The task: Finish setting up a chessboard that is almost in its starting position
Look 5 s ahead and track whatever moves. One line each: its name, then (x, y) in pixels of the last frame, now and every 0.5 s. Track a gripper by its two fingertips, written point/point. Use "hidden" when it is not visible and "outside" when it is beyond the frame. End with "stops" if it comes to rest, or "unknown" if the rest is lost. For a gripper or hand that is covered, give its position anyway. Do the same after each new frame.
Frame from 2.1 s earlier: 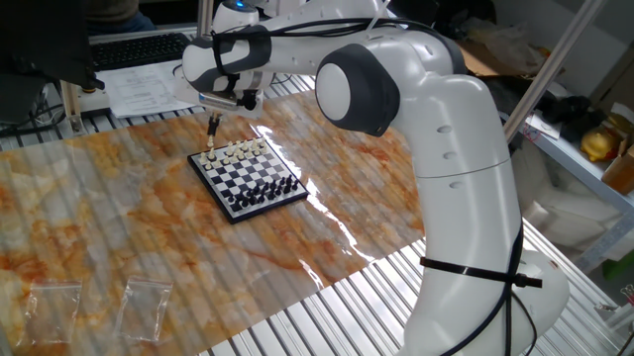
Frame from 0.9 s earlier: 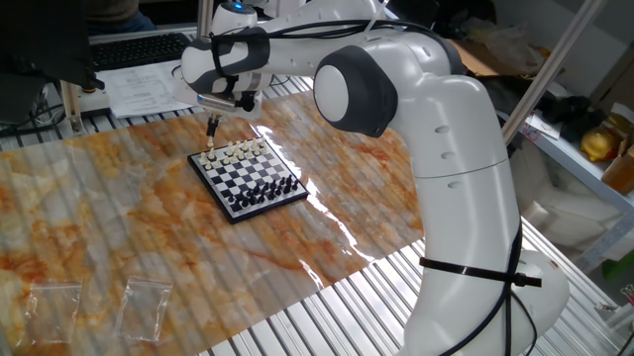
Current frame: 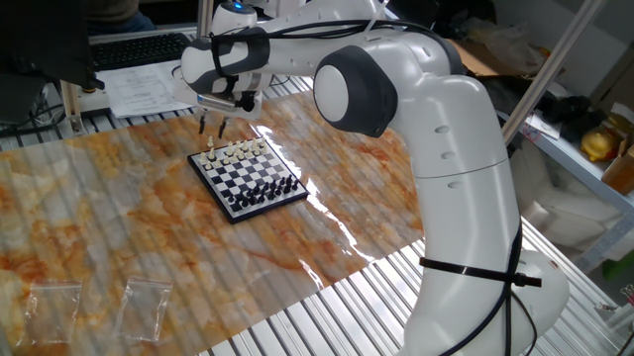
gripper: (210, 136)/(210, 136) (210, 136)/(210, 136) (226, 140)/(193, 132) (225, 141)/(192, 134) (224, 141)/(191, 134) (225, 141)/(191, 135) (225, 141)/(191, 135) (225, 141)/(191, 135) (208, 137)/(208, 137) (208, 135)/(208, 135) (211, 132)/(211, 132)

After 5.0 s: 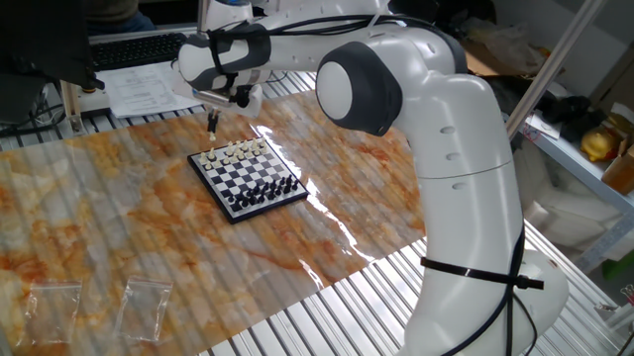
white chess bishop: (212, 134) (215, 137) (216, 142) (218, 147) (219, 149) stops
gripper: (212, 132)/(212, 132) (215, 134)/(215, 134) (217, 137)/(217, 137) (219, 143)/(219, 143) stops

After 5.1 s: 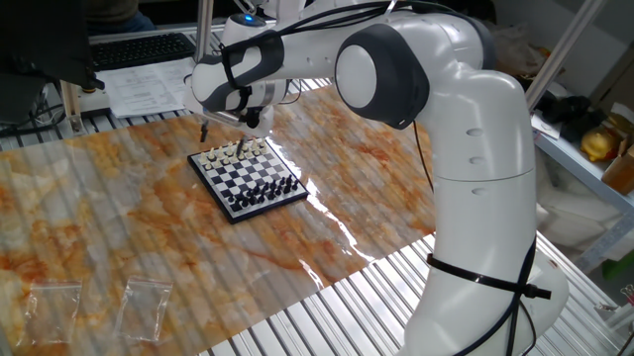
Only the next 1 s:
gripper: (220, 148)/(220, 148) (237, 154)/(205, 142) (238, 153)/(206, 141)

